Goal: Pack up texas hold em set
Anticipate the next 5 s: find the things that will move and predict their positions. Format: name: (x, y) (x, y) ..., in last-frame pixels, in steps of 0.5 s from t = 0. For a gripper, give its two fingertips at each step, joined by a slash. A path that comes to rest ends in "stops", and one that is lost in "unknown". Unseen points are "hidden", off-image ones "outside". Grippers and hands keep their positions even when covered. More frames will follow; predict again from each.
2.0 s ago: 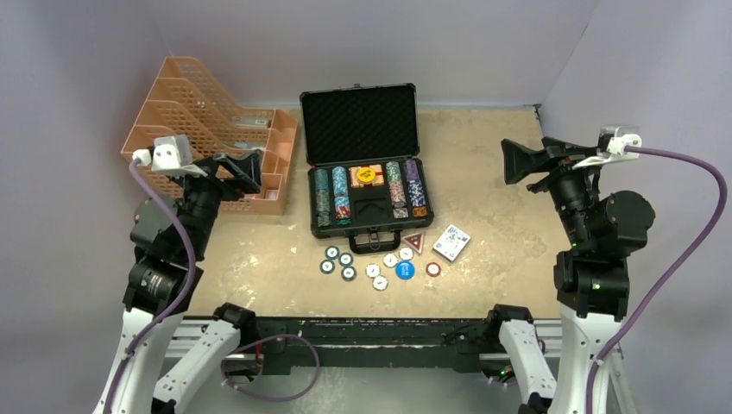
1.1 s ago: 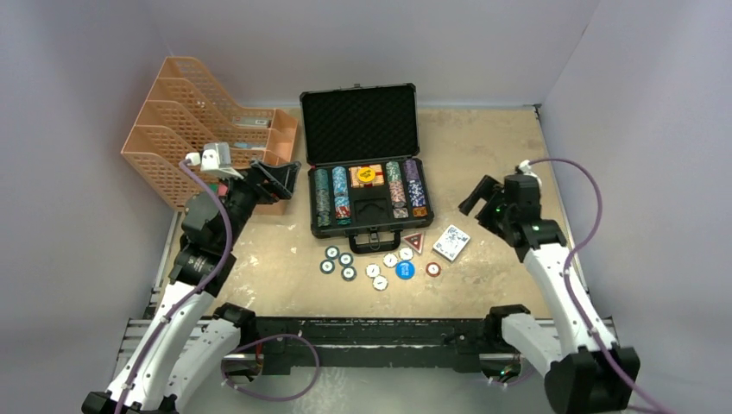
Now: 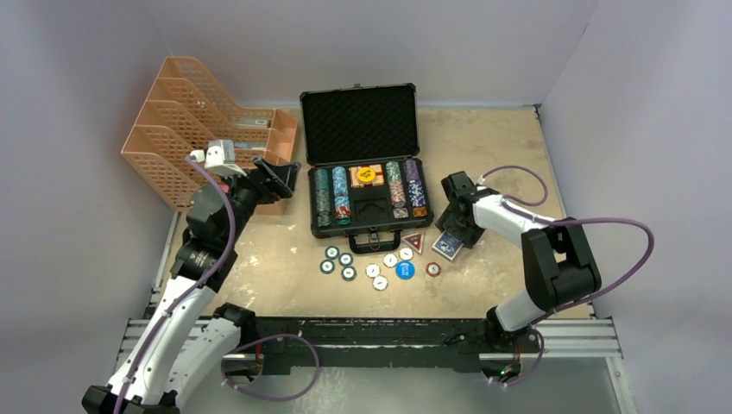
blue playing card deck: (450, 242) (450, 229) (422, 198) (412, 192) (411, 202) (380, 186) (368, 203) stops
robot's left gripper: (270, 167)/(298, 163) (279, 170)/(306, 166) (357, 194)/(378, 194) (394, 205)/(412, 207) (406, 203)/(410, 203) (371, 186)/(376, 186) (367, 212)/(372, 212) (373, 209)/(378, 208) (348, 206)/(371, 201) (345, 204)/(359, 202) (354, 207)/(360, 206)
robot's right gripper: (445, 231)/(464, 243) (447, 214)/(465, 228) (421, 178)/(435, 194) (410, 176)/(418, 195) (410, 182)/(417, 204) (425, 173)/(445, 187) (425, 184)/(446, 195) (423, 191)/(442, 202) (421, 190)/(440, 202) (421, 192)/(440, 204) (421, 196)/(440, 208)

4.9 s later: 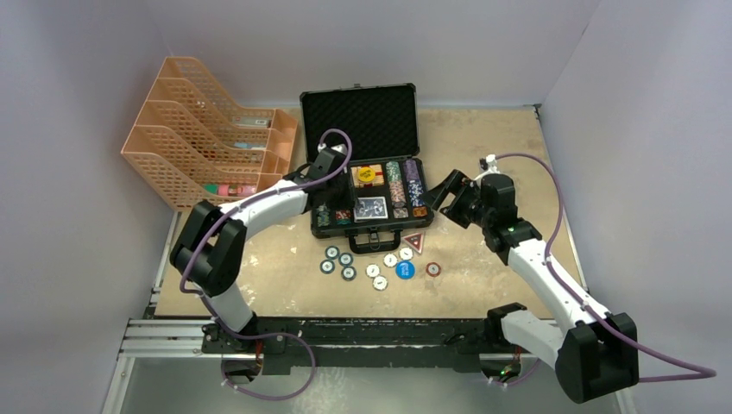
robot's left gripper: (353, 207)/(359, 206) (358, 208)/(362, 207) (350, 200)/(357, 199) (356, 207)/(359, 207) (349, 199)/(360, 198) (301, 163)/(321, 160) (298, 171)/(319, 168) stops
robot's right gripper: (421, 196)/(440, 208) (421, 197)/(440, 209) (426, 197)/(446, 207) (427, 210)/(447, 219) (419, 229)/(441, 237) (406, 243)/(429, 247) (414, 244)/(433, 249) (419, 242)/(444, 250) (411, 236)/(437, 242) (421, 234)/(441, 241) (421, 235)/(441, 242)

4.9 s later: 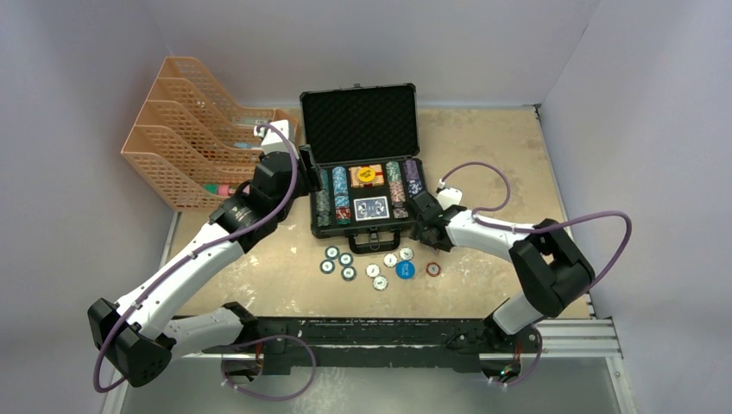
red triangular all-in marker: hidden hidden (399, 201) hidden hidden (373, 205) stops
blue small blind button: (405, 270) (405, 270) (405, 270) (405, 270) (405, 270) (405, 270) (405, 270) (405, 270) (405, 270) (404, 269) (405, 254)
robot's left gripper: (297, 171)/(318, 168) (301, 173)/(322, 171) (309, 187)/(328, 184) (286, 180)/(305, 174) (283, 180)/(302, 174) (285, 182)/(305, 176) (262, 181)/(285, 173) (259, 180)/(283, 172) (252, 179)/(276, 170) stops
robot's right gripper: (421, 235)/(440, 242) (426, 229)/(446, 237) (388, 185)/(409, 186) (359, 207)/(379, 202) (358, 207)/(377, 203) (359, 207)/(382, 203) (362, 208)/(390, 204) (398, 252)/(422, 251) (393, 269)/(416, 267) (396, 268)/(413, 267) (399, 253)/(416, 254)

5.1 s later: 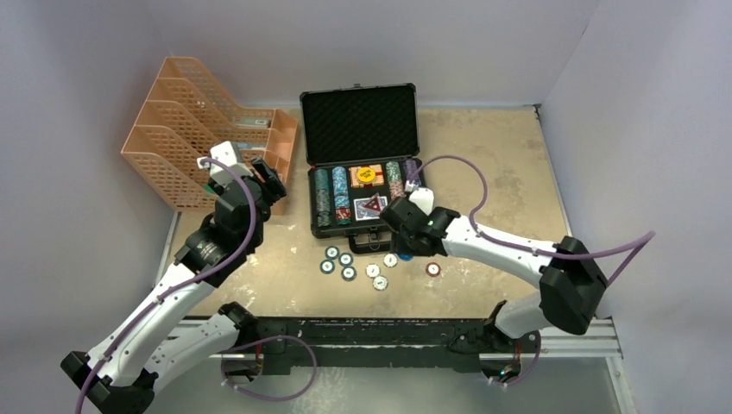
blue small blind button: (405, 252) (374, 198) stops
robot's right gripper: (398, 247)/(414, 248) (369, 193)/(385, 194) (365, 198)/(381, 197) (364, 200)/(382, 199) (373, 204)/(400, 204) (366, 259)/(391, 252) (371, 294)/(392, 286) (370, 284)/(389, 278) (370, 281)/(390, 274) (374, 283)/(385, 278) (370, 274)/(383, 270)

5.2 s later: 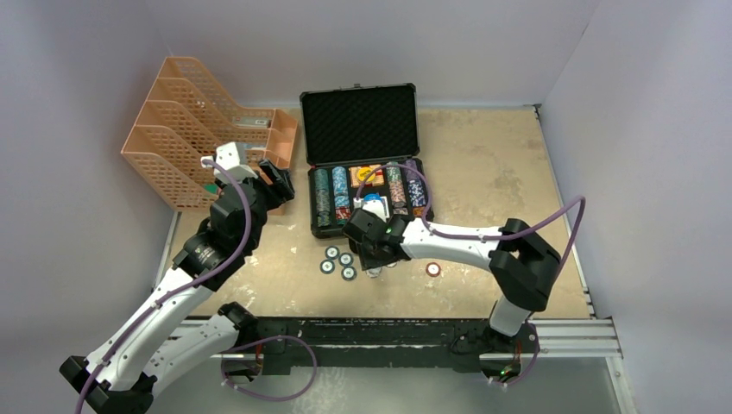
robot's right gripper: (368, 263)/(380, 260) (362, 262)/(375, 258) (364, 269)/(383, 263) (380, 246)/(399, 247) (384, 254)/(403, 255) (387, 256)/(401, 256) (385, 259)/(402, 259) stops

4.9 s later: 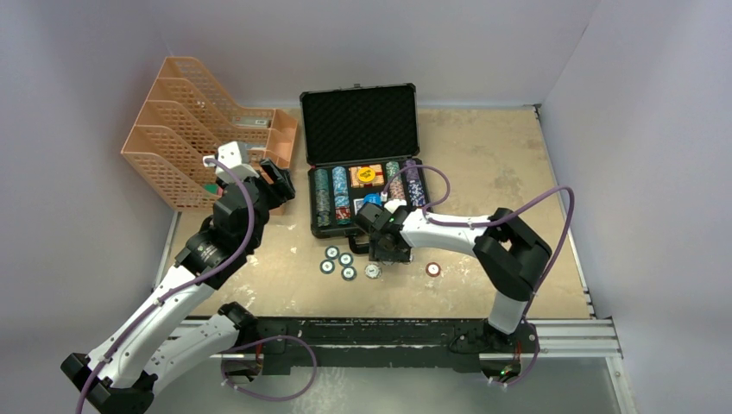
white poker chip: (388, 258) (387, 257) (395, 260) (380, 262) (373, 269) stops
white poker chip: (406, 257) (406, 257) (408, 257) (408, 257) (408, 257) (408, 257) (408, 257) (408, 257) (408, 257) (406, 257) (373, 265)
robot's right gripper: (381, 258)/(399, 259) (382, 256)/(395, 256) (389, 258)/(401, 257) (378, 262)/(391, 260) (367, 269)/(380, 266) (364, 264)/(386, 261) (395, 252)/(417, 254) (398, 255)/(417, 256) (402, 253)/(417, 254) (399, 253)/(413, 253) (367, 260)/(381, 257)

